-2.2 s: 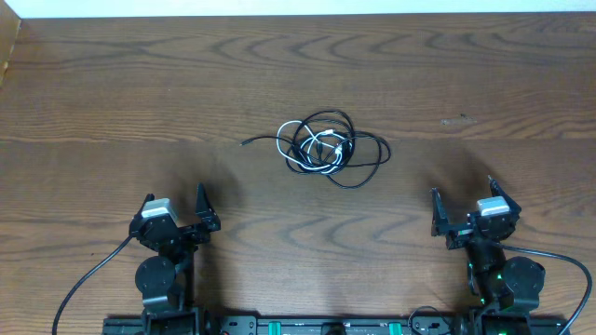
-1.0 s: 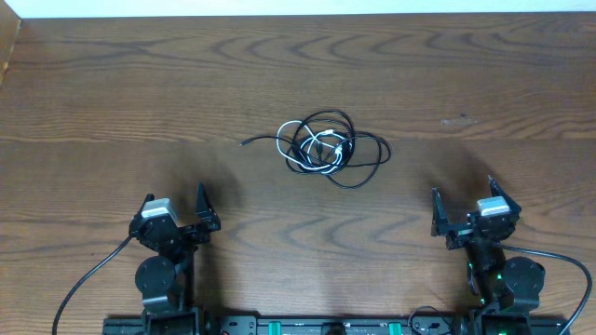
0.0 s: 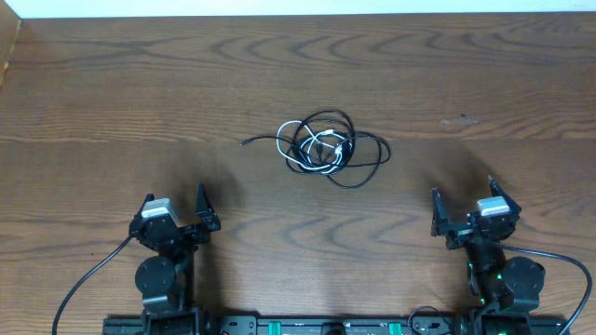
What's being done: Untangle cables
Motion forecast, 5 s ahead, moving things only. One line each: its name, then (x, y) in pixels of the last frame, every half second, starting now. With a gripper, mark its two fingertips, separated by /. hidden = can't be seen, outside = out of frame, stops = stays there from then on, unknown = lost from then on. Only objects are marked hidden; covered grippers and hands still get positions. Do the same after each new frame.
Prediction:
robot's left gripper: (156, 196)/(202, 187) (156, 196)/(202, 187) (156, 196)/(202, 187) (161, 194)/(207, 188) (159, 185)/(206, 178) (157, 181)/(205, 174) (152, 170)/(201, 162) (162, 149)/(210, 144) (168, 126)/(217, 123) (198, 113)/(246, 114) (215, 117)/(259, 118)
robot's right gripper: (434, 192)/(486, 181) (434, 192)/(486, 181) (434, 192)/(486, 181) (434, 192)/(486, 181) (434, 192)/(486, 181) (434, 192)/(486, 181) (434, 192)/(486, 181) (440, 185)/(494, 173) (436, 166)/(490, 149) (428, 150)/(476, 132) (411, 151)/(451, 132)

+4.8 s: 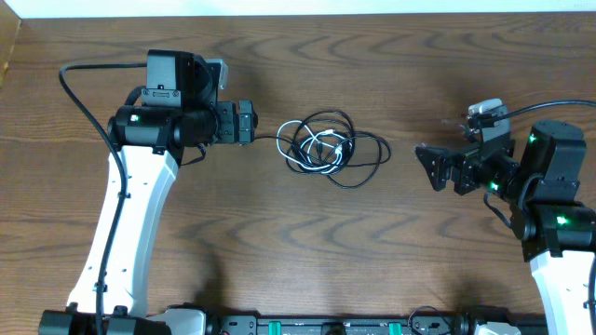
black cable: (332, 148) (332, 148) (332, 148) (332, 148) (332, 148) (331, 148) (327, 144) (313, 121) (317, 120) (320, 126) (321, 130)
white cable: (312, 148) (312, 148) (312, 148) (312, 149) (312, 149) (312, 149) (311, 147) (305, 123) (311, 122) (309, 128) (312, 135)
robot's left gripper: (211, 119)/(256, 119) (239, 113)/(282, 113) (271, 131)/(307, 129) (277, 132)/(307, 139) (280, 110)/(305, 122) (286, 121)/(303, 132) (298, 124)/(299, 125) (290, 80)/(292, 81) (322, 87)/(324, 87) (341, 100)/(342, 101) (341, 101)/(342, 101)
robot's right gripper: (418, 148)/(460, 131) (411, 151)/(450, 133) (411, 150)/(445, 135) (413, 149)/(446, 136) (415, 148)/(449, 136) (415, 148)/(449, 136) (409, 145)/(440, 134) (382, 124)/(407, 112) (357, 122)/(378, 108) (349, 114)/(363, 110) (339, 123)/(343, 124)

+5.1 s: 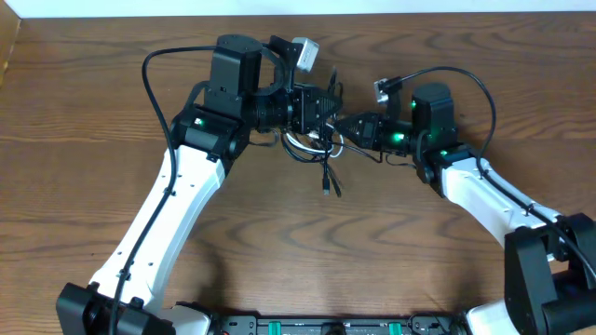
black cable: (322, 130) (325, 130) (321, 135) (311, 142) (296, 138) (315, 97) (306, 99) (313, 108) (303, 113) (300, 127) (299, 146)
white cable: (314, 137) (314, 133) (319, 134) (319, 137) (295, 135) (312, 97) (295, 103) (302, 111) (303, 94) (304, 109) (286, 137)
robot's left gripper: (341, 101)/(342, 101) (341, 100)/(342, 100) (312, 101)/(314, 101) (263, 132)/(264, 132) (291, 124)/(293, 124) (310, 47)/(311, 47) (318, 50)/(319, 49) (330, 59)/(331, 59) (271, 81)/(272, 80) (258, 118)/(259, 118) (277, 122)/(278, 122)
robot's right gripper: (336, 125)/(339, 126) (329, 139)/(335, 142) (347, 146)/(347, 146) (383, 66)/(383, 66) (383, 70)/(383, 70) (357, 84)/(373, 79) (326, 97)/(342, 77) (305, 83)/(308, 74) (339, 62)/(339, 62) (399, 28)/(399, 28) (407, 46)/(407, 46)

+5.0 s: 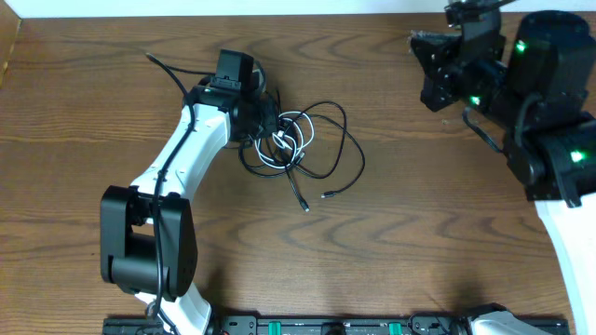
black cable: (298, 149) (307, 112) (297, 103) (295, 103) (291, 104) (330, 101) (339, 116) (341, 123) (341, 126) (344, 126) (357, 130)
white cable: (284, 140) (295, 108) (286, 104) (286, 106) (284, 111) (334, 94) (345, 110) (346, 119) (346, 124) (346, 120) (347, 99)
robot's left gripper: (273, 125)/(274, 125) (296, 63)/(298, 63) (296, 51)/(298, 51) (296, 53)/(298, 53) (296, 54)/(297, 54) (243, 104)/(245, 103) (251, 112)/(279, 113) (308, 103)/(328, 117) (335, 89)/(353, 101) (346, 91)/(356, 97) (303, 54)/(304, 55)
robot's right gripper: (409, 44)/(409, 44) (368, 73)/(378, 69) (342, 83)/(358, 80) (298, 99)/(313, 99) (290, 107)/(291, 107) (344, 93)/(344, 93) (358, 100)/(358, 100) (358, 106)/(358, 106) (355, 106)/(355, 106) (356, 106)/(356, 106) (374, 110)/(374, 110)

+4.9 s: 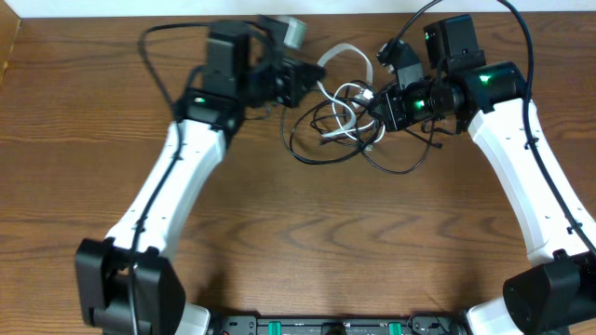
black cable: (357, 129) (361, 138) (336, 126) (333, 121) (333, 123) (332, 124) (333, 125) (333, 126) (333, 126) (337, 135) (338, 138)
white cable: (350, 100) (324, 93) (303, 81) (298, 74) (299, 74) (300, 74) (300, 74) (301, 73) (302, 65) (288, 90) (287, 108)
robot's left gripper: (320, 68)/(321, 68) outside outside outside outside outside outside outside (211, 10)/(212, 10) (216, 47)/(218, 46) (240, 88)/(242, 88)
robot's right gripper: (371, 110)/(371, 110) (377, 125)/(382, 124) (362, 125)/(392, 121) (332, 111)/(355, 93) (359, 114)/(390, 107) (364, 162)/(392, 152) (323, 110)/(338, 81) (327, 101)/(333, 91) (337, 95)/(337, 95) (365, 21)/(365, 21) (358, 47)/(368, 43)

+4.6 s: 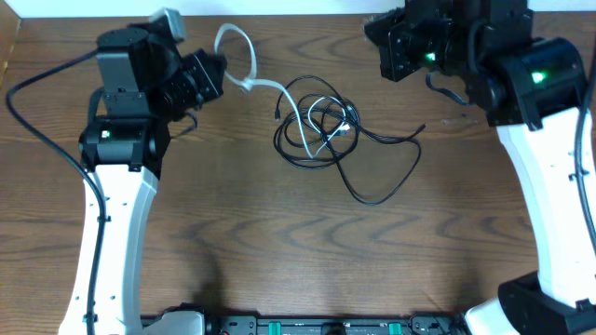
black cable: (338, 138) (338, 138) (338, 138) (337, 139) (336, 145) (335, 146) (336, 149) (337, 150) (328, 155) (312, 163) (309, 165)
white cable: (285, 97) (288, 111) (291, 125) (291, 128) (290, 132) (289, 134) (289, 131) (289, 107) (283, 93) (276, 99) (274, 100)
robot's left gripper: (221, 60)/(223, 59) (242, 94)/(243, 94) (242, 101)/(244, 101) (242, 101)/(244, 101) (242, 102)/(244, 102) (242, 103)/(244, 103) (241, 99)/(243, 99) (233, 57)/(235, 57) outside outside outside
robot's right gripper: (366, 32)/(366, 32) (350, 50)/(363, 45) (334, 87)/(345, 81) (329, 95)/(338, 90) (323, 109)/(327, 107) (324, 110)/(326, 108) (340, 97)/(340, 97) (353, 93)/(366, 90) (344, 92)/(359, 87) (319, 114)/(334, 108) (303, 152)/(317, 150)

